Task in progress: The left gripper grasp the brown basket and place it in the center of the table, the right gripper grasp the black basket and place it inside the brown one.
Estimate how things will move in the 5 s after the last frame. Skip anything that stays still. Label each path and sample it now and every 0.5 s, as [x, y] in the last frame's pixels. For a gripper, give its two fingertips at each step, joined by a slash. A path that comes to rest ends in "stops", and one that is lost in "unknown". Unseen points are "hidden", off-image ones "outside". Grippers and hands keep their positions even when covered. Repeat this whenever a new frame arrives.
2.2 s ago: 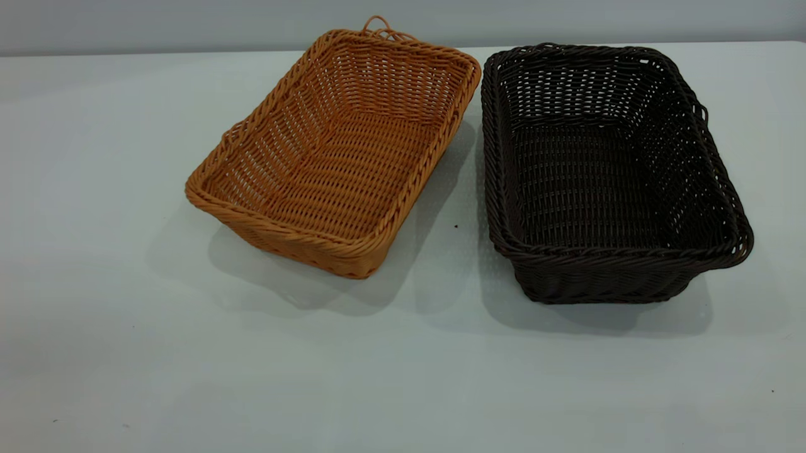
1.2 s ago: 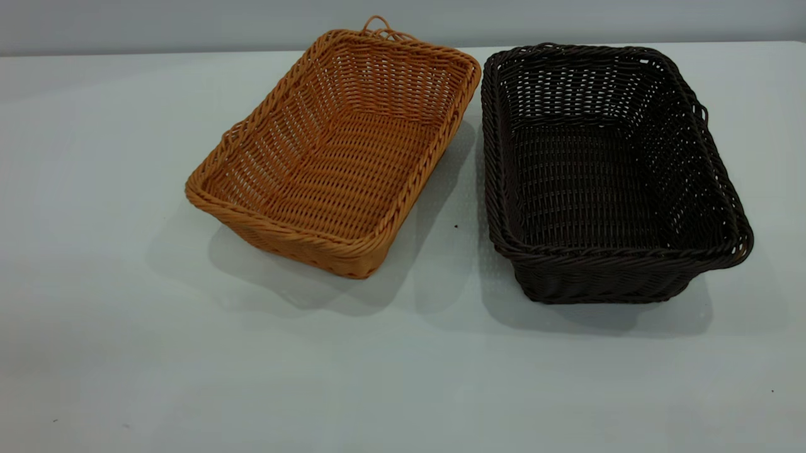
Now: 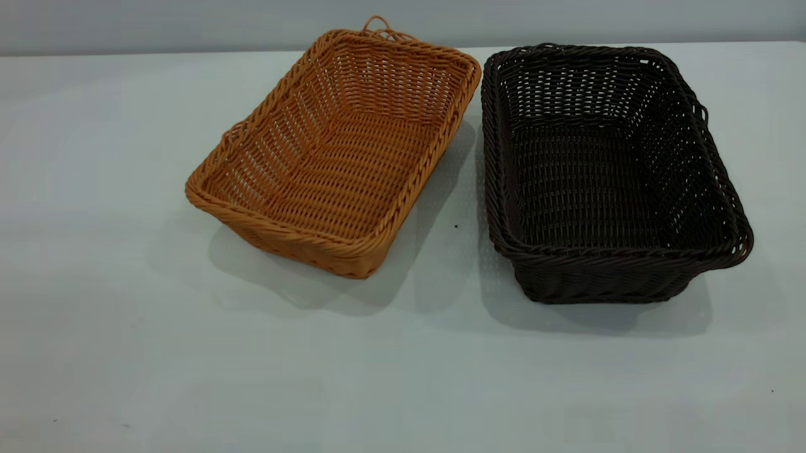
brown wicker basket: [336, 154] [336, 154] [336, 154] [336, 153] [335, 151] [333, 146] [296, 85] [264, 35] [263, 33] [263, 34] [251, 57]
black wicker basket: [608, 174] [608, 174] [608, 174] [608, 174] [608, 174] [608, 174] [608, 174] [609, 174] [605, 171] [566, 168] [580, 122]
robot's left gripper: outside outside outside [210, 39]/[250, 47] [262, 112]/[297, 122] [284, 127]/[289, 128] outside outside outside outside outside
robot's right gripper: outside outside outside outside outside outside [568, 180]/[622, 242] [588, 228]/[630, 289] [624, 281]/[663, 333] [637, 254]/[643, 261] [704, 191]/[711, 196]

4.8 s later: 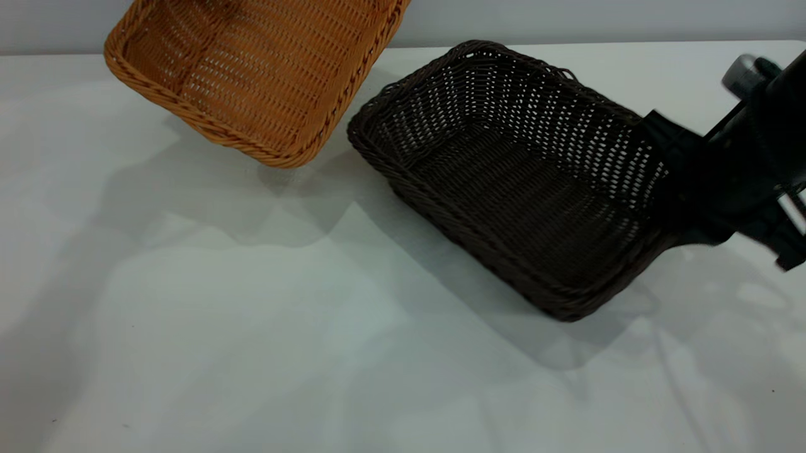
brown wicker basket: [262, 37] [240, 79] [336, 170] [377, 227] [394, 249] stops
black wicker basket: [524, 177] [640, 62] [705, 45] [697, 43] [687, 40] [670, 33] [500, 77] [391, 158] [382, 201] [391, 213] [392, 218]
robot's left gripper: outside outside [349, 101]/[349, 106] [422, 167]/[421, 173] [423, 147]/[419, 182] [301, 7]/[322, 41] outside/[202, 6] outside outside outside outside
robot's right gripper: [658, 242]/[665, 248] [787, 101]/[794, 106] outside outside outside outside [663, 75]/[669, 81] [552, 145]/[560, 149] [547, 189]/[555, 192] [538, 189]/[564, 200] [569, 125]/[632, 133]

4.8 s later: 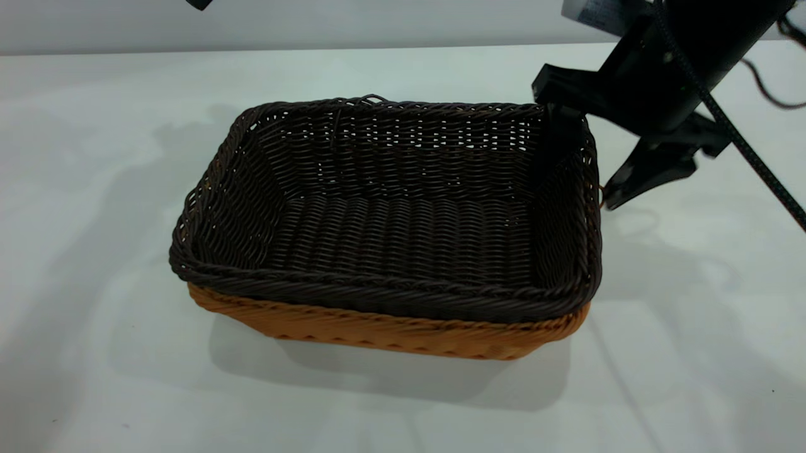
robot's right gripper: [542, 186]/[599, 200] outside outside stops

